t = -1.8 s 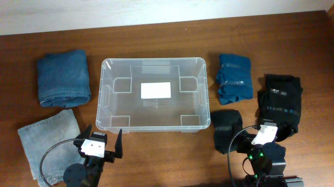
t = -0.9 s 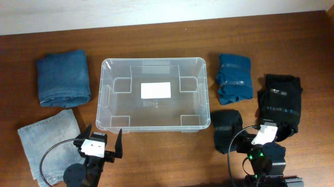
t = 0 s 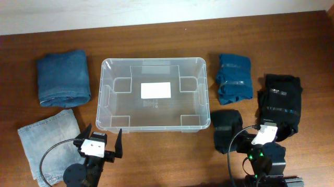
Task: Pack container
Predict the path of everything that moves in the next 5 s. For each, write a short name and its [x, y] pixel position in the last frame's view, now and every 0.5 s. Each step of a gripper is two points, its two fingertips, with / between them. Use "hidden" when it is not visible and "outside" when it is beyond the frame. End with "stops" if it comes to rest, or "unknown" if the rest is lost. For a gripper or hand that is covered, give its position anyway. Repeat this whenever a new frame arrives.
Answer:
folded dark blue jeans: [64, 78] [64, 78] [64, 78] [64, 78] [64, 78] [64, 78] [65, 78] [69, 79] [63, 80] [93, 66] [143, 83]
robot's left gripper: [92, 124]/[120, 129] [88, 121]/[117, 124] [55, 94]/[88, 87] [33, 92]/[62, 76] [9, 106]/[24, 85] [32, 101]/[39, 84] [43, 98]/[48, 85] [54, 91]/[55, 88] [42, 79]/[43, 76] [60, 65]/[65, 62] [132, 78]/[138, 76]

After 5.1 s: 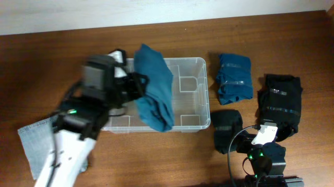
folded dark blue jeans: [154, 88] [176, 78] [179, 79] [182, 80] [177, 87] stops
folded light blue jeans: [54, 146] [54, 146] [54, 146] [54, 146] [54, 146] [54, 146] [54, 146] [54, 146] [61, 145] [71, 141] [72, 139]
clear plastic bin: [153, 95] [157, 88] [158, 84] [160, 82] [162, 84] stops
robot's left gripper: [142, 79]/[148, 77] [170, 73]/[176, 71] [178, 81]/[184, 79] [182, 83]/[187, 81] [164, 96]/[176, 90] [106, 97]/[129, 84] [31, 143]/[50, 117] [19, 162]/[30, 137] [37, 155]/[45, 137] [49, 140]/[55, 127] [57, 123]/[67, 114]

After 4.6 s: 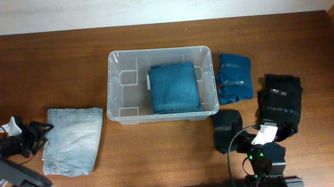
folded light blue jeans: [73, 141] [72, 138] [71, 135] [69, 129] [65, 119] [62, 110] [62, 110] [62, 110] [59, 92] [55, 74] [112, 64]
robot's left gripper: [48, 138]/[54, 126] [66, 122]/[78, 114] [72, 132]/[86, 122] [61, 112]/[72, 97] [61, 104]/[67, 88] [29, 137]/[37, 116] [35, 138]/[45, 121] [43, 130]/[48, 122] [48, 125]/[49, 124] [26, 100]/[28, 99] [108, 66]/[110, 67]

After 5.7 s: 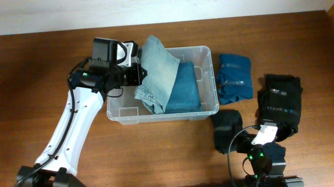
folded light blue jeans: [156, 75] [144, 82] [138, 86] stops
robot's left gripper: [143, 72]/[145, 72] [123, 84]/[126, 83] [107, 65]/[120, 62] [138, 94]/[142, 94] [140, 98]/[145, 99] [148, 61]/[155, 63] [147, 78]/[154, 79] [137, 82]/[145, 84] [141, 111]/[148, 113] [135, 103]/[142, 104] [98, 62]/[112, 63]

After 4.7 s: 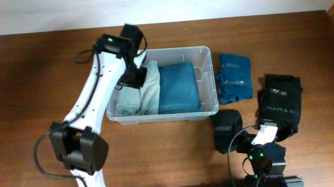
taped blue garment bundle: [234, 78] [234, 78] [234, 78] [234, 78] [234, 78] [234, 78] [234, 78] [234, 78] [234, 78] [231, 78] [227, 62]
robot's left gripper: [132, 85]/[139, 86] [69, 72]/[87, 71] outside/[31, 118] outside/[20, 139] outside/[46, 123] outside/[31, 130] outside/[33, 133] stops
robot's right gripper: [234, 123]/[259, 126] [234, 123]/[259, 126] [232, 122]/[257, 124] [214, 127]/[234, 119] [220, 119]/[242, 107] [214, 100]/[235, 97] [236, 65]/[257, 73] [241, 65]/[257, 75] [236, 74]/[251, 83] [233, 77]/[238, 82] [242, 63]/[246, 65]

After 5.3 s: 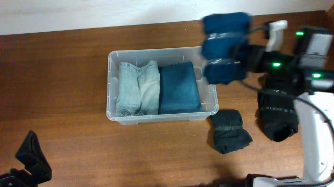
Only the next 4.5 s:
taped blue garment bundle: [225, 48] [138, 71] [141, 84] stops
robot's right gripper: [226, 52]/[230, 52] [146, 68]/[150, 70] [142, 83]/[146, 86] [149, 81]/[163, 83] [140, 89]/[140, 89] [132, 89]/[152, 83] [280, 50]/[303, 68] [308, 82]/[320, 103] [290, 101]/[303, 119] [282, 107]/[286, 113]

